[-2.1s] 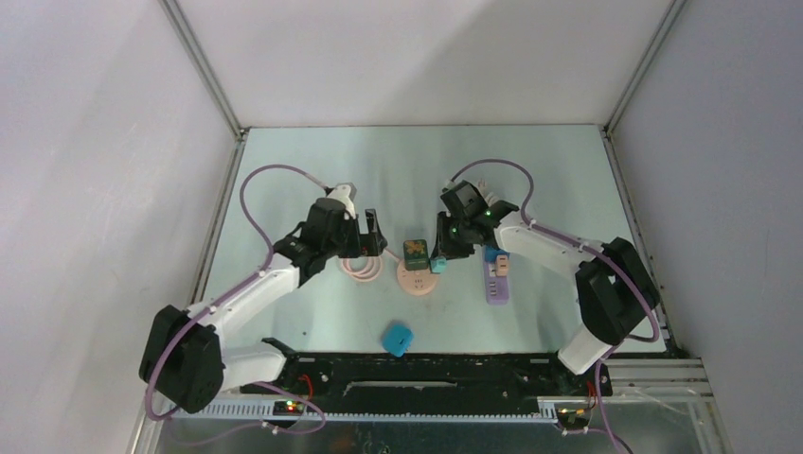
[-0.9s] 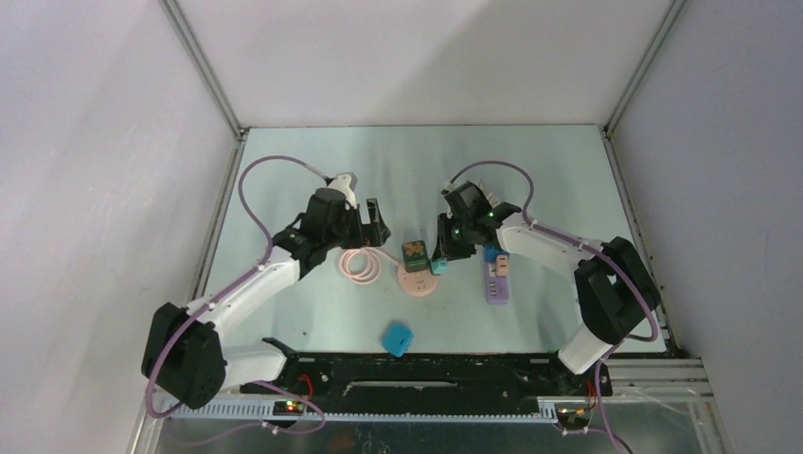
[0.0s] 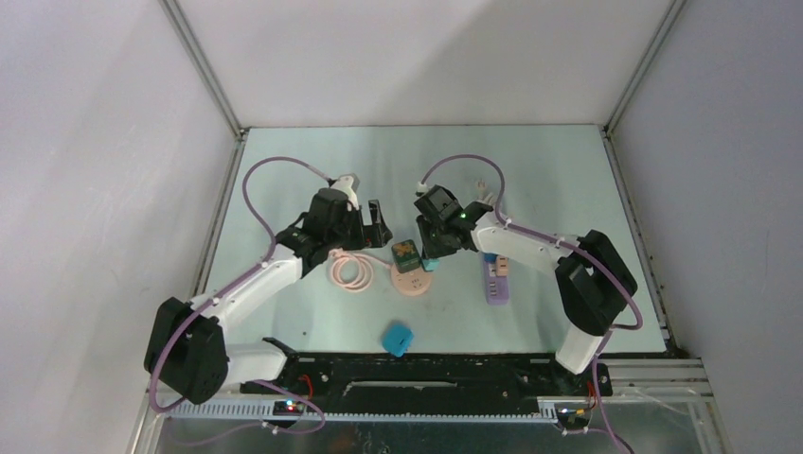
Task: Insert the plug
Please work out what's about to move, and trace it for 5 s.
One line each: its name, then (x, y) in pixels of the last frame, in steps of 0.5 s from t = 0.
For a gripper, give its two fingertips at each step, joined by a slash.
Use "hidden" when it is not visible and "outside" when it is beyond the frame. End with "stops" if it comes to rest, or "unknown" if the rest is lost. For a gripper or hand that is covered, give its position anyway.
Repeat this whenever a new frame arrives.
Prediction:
small teal plug: (429, 263) (433, 266) (438, 270) (439, 265) (438, 260) (426, 264) (417, 266) (415, 265) (409, 266) (414, 252) (420, 250)
dark green cube adapter: (405, 256) (409, 259) (413, 262) (414, 266) (414, 267) (401, 272) (391, 276) (386, 277) (378, 279) stops
round pink power socket: (410, 277) (414, 281) (418, 286) (419, 289) (419, 290) (405, 294) (393, 297) (388, 298) (378, 300) stops
coiled pink cord: (351, 271) (354, 275) (356, 278) (358, 280) (358, 280) (350, 280) (342, 281) (338, 280) (332, 278) stops
robot's left gripper: (359, 236)/(389, 234) (359, 236)/(390, 234) (361, 235)/(391, 233) (371, 239)/(395, 239) (380, 251)/(401, 252) (370, 252)/(393, 253) (363, 261)/(383, 263) (364, 273)/(380, 273) (359, 269)/(377, 270) (368, 243)/(381, 259) (399, 240)/(404, 264)
robot's right gripper: (429, 260)/(436, 258) (425, 259)/(432, 257) (434, 263)/(441, 262) (438, 256)/(445, 255) (436, 253)/(443, 252) (403, 276)/(409, 275) (414, 260)/(421, 258) (415, 260)/(421, 259) (398, 270)/(403, 269) (413, 244)/(418, 242) (425, 242)/(428, 237)

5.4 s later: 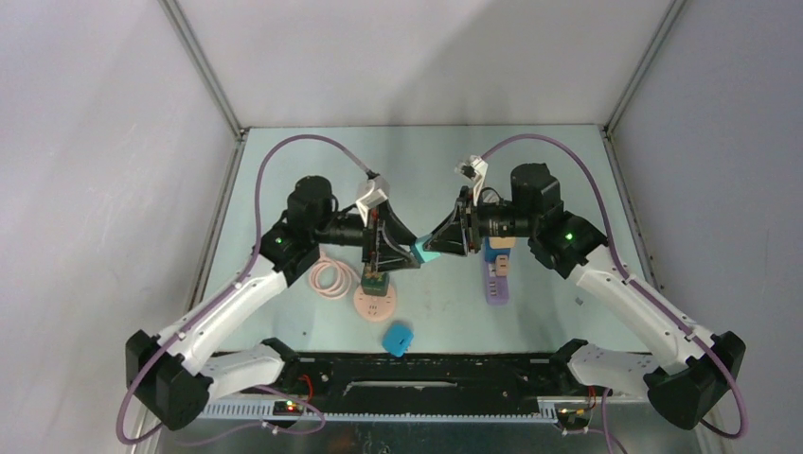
small teal plug: (425, 248) (416, 237) (406, 226) (403, 222) (407, 231) (409, 237) (407, 245) (404, 264) (402, 279) stops
robot's left gripper: (420, 244)/(421, 263) (429, 248)/(429, 256) (405, 224)/(409, 233) (395, 219)/(399, 230) (401, 228)/(403, 239) (401, 228)/(404, 239) (358, 220)/(381, 245) (345, 253)/(365, 261) (353, 256)/(370, 261) (358, 264)/(371, 267) (360, 265)/(370, 267)
robot's right gripper: (425, 244)/(427, 238) (428, 244)/(431, 238) (432, 226)/(453, 219) (409, 223)/(423, 231) (397, 224)/(405, 230) (401, 233)/(406, 237) (411, 253)/(418, 255) (393, 266)/(400, 270) (397, 275)/(403, 279) (396, 277)/(400, 283) (394, 276)/(397, 284)

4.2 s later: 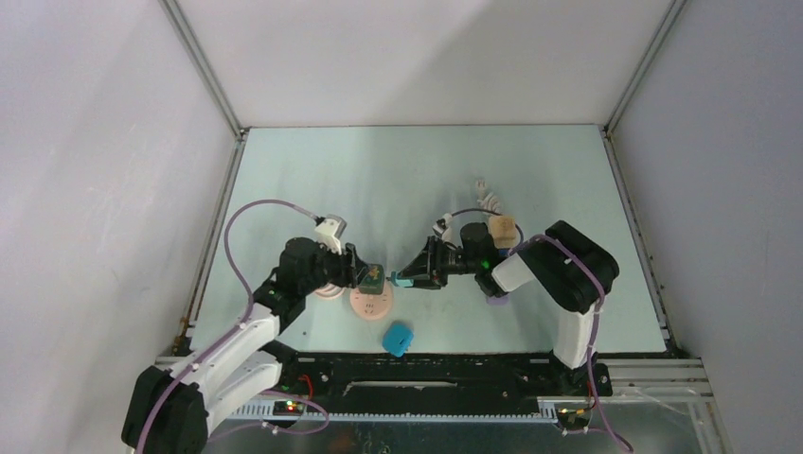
small teal plug: (403, 281) (400, 282) (398, 283) (392, 284) (389, 283) (388, 281) stops
dark green cube adapter: (371, 278) (371, 278) (370, 278) (365, 278) (362, 278) (362, 276) (361, 274) (360, 272) (357, 273) stops
round pink power socket: (371, 300) (371, 300) (369, 300) (362, 300) (360, 299) stops
coiled pink cord: (327, 277) (327, 277) (327, 277) (323, 275) (319, 275) (316, 277) stops
purple power strip: (496, 268) hidden hidden hidden hidden (491, 270) (489, 270) (486, 269) (484, 263) (482, 257) (482, 256)
beige cube adapter: (502, 231) (501, 230) (499, 229) (497, 231) (495, 232) (495, 232) (492, 231) (487, 230) (484, 223) (481, 218) (479, 218)
robot's left gripper: (355, 261)/(370, 266) (359, 265)/(371, 268) (360, 265)/(370, 267) (357, 263)/(367, 265) (342, 259)/(364, 256) (347, 279)/(364, 273) (345, 282)/(364, 276) (347, 272)/(366, 267) (344, 266)/(363, 263) (349, 259)/(365, 257) (339, 267)/(360, 264)
robot's right gripper: (398, 276)/(403, 282) (396, 275)/(399, 282) (393, 276)/(396, 284) (388, 277)/(391, 285) (384, 277)/(388, 285) stops

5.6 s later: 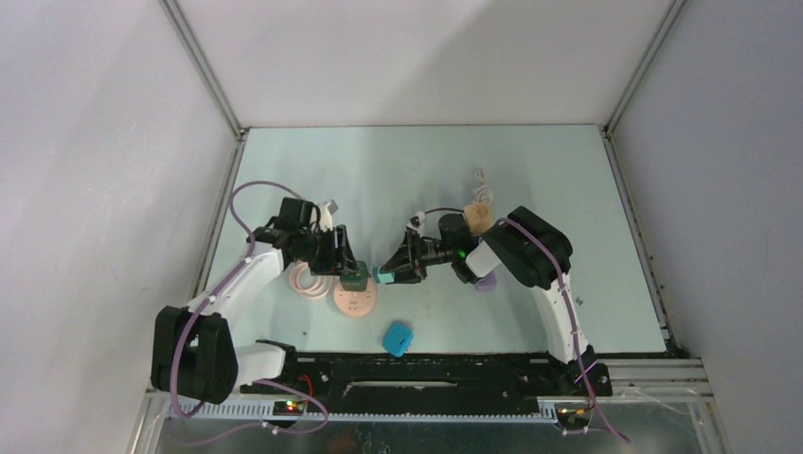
small teal plug: (385, 277) (384, 277) (382, 276) (380, 275) (377, 274) (371, 276) (367, 280) (363, 282) (359, 282) (353, 282) (348, 282)
dark green cube adapter: (354, 276) (355, 276) (354, 275) (352, 274) (348, 273) (342, 276) (338, 280) (334, 281) (331, 281) (325, 281) (321, 282)
round pink power socket: (355, 297) (355, 297) (353, 297) (350, 296) (346, 295) (341, 298) (337, 301) (334, 302) (331, 302) (325, 302) (321, 302)
coiled pink cord: (310, 277) (310, 277) (309, 277) (307, 276) (305, 276) (301, 277) (298, 278) (296, 278) (294, 279) (290, 280) (286, 280)
purple power strip: (482, 256) (482, 256) (480, 255) (478, 254) (476, 253) (473, 253) (472, 253) (472, 253) (469, 253) (463, 254) (460, 255)
beige cube adapter: (478, 217) (476, 217) (474, 216) (471, 215) (468, 215) (462, 217) (455, 219) (452, 219) (438, 224) (420, 232) (415, 235)
dark blue cube adapter: hidden hidden hidden hidden hidden hidden (460, 232) (460, 232) (455, 232) (443, 234) (439, 235)
bundled white cord: (482, 189) (482, 189) (481, 189) (480, 189) (479, 188) (479, 189) (477, 190) (477, 191) (475, 192) (466, 195) (462, 196)
robot's left gripper: (342, 272)/(359, 270) (345, 272)/(358, 269) (344, 271)/(356, 268) (344, 268)/(355, 266) (339, 268)/(350, 266) (329, 274)/(348, 268) (328, 276)/(348, 269) (328, 277)/(346, 268) (325, 277)/(342, 268) (317, 277)/(335, 267) (313, 277)/(332, 268)
robot's right gripper: (380, 272)/(384, 279) (378, 272)/(382, 280) (376, 272)/(380, 279) (375, 270)/(378, 278) (370, 269)/(374, 276) (361, 273)/(366, 280) (358, 278)/(363, 284) (357, 277)/(362, 284) (354, 278)/(358, 284) (345, 278)/(350, 284) (339, 279)/(345, 284)

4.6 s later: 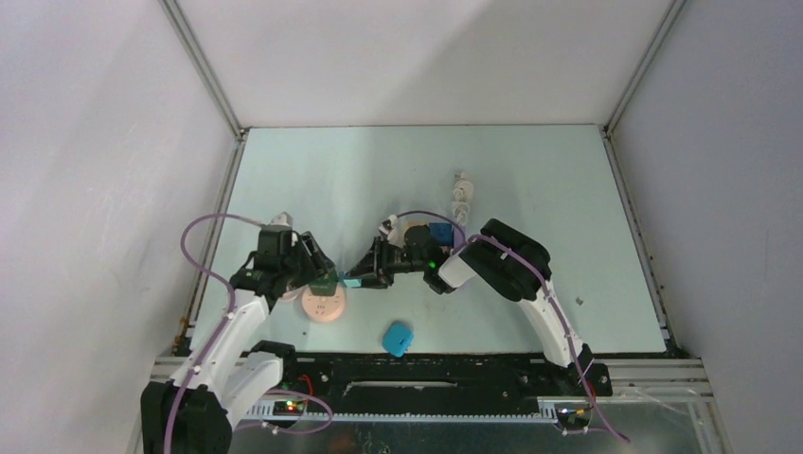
small teal plug: (351, 282) (348, 282) (346, 279) (345, 275) (349, 270) (365, 268) (377, 267) (383, 268) (392, 273) (401, 278) (434, 277)
dark green cube adapter: (324, 281) (320, 282) (318, 281) (317, 280) (323, 279) (343, 278) (356, 278) (362, 279) (369, 278) (376, 276) (376, 276)
round pink power socket: (324, 302) (320, 302) (319, 301) (319, 300) (327, 299) (350, 296) (364, 296) (368, 298) (375, 298) (383, 297) (383, 297)
coiled pink cord: (289, 280) (286, 280) hidden hidden hidden hidden (313, 289) (314, 292) (319, 292) (326, 291) (326, 291)
robot's left gripper: (317, 277)/(335, 267) (313, 278)/(332, 269) (313, 278)/(332, 269) (311, 276)/(329, 264) (314, 278)/(331, 266) (334, 280)/(350, 268) (344, 269)/(365, 259) (346, 267)/(368, 257) (348, 254)/(369, 246) (355, 241)/(375, 237) (355, 239)/(375, 237)
robot's right gripper: (344, 278)/(349, 284) (339, 280)/(344, 285) (338, 280)/(344, 285) (335, 273)/(340, 278) (337, 270)/(342, 275) (356, 271)/(365, 273) (373, 262)/(380, 262) (378, 264)/(384, 265) (388, 260)/(395, 262) (395, 258)/(402, 260) (409, 258)/(423, 258)

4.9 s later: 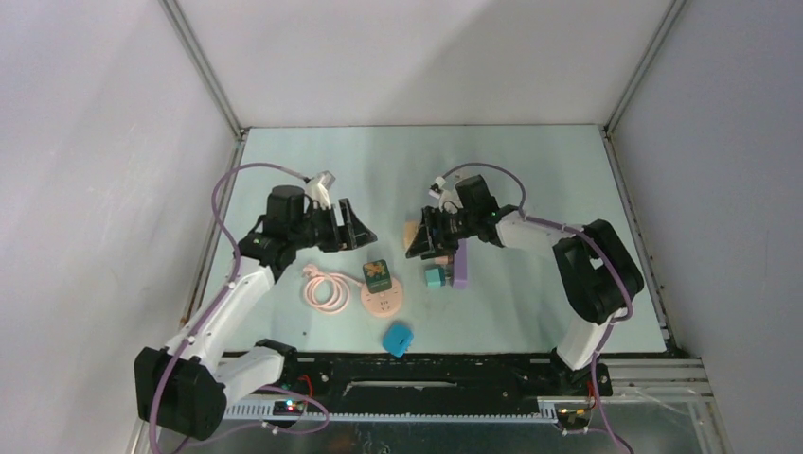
bright blue square adapter: (398, 339) (398, 339) (398, 339) (398, 342) (398, 341) (403, 318) (410, 282) (413, 270) (416, 269) (419, 283) (420, 283)
robot's left gripper: (355, 239)/(375, 237) (376, 276)/(395, 283) (386, 323)/(406, 337) (396, 327)/(417, 347) (389, 331)/(408, 348) (402, 311)/(417, 322) (398, 272)/(414, 285) (399, 266)/(415, 280) (384, 245)/(409, 263) (400, 274)/(410, 285) (417, 290)/(417, 290)
robot's right gripper: (407, 255)/(420, 257) (434, 275)/(453, 270) (450, 268)/(472, 265) (456, 263)/(478, 261) (458, 260)/(480, 260) (453, 257)/(472, 258) (409, 273)/(421, 277) (405, 276)/(409, 277) (427, 266)/(428, 266) (426, 284)/(426, 283) (423, 284)/(424, 279)

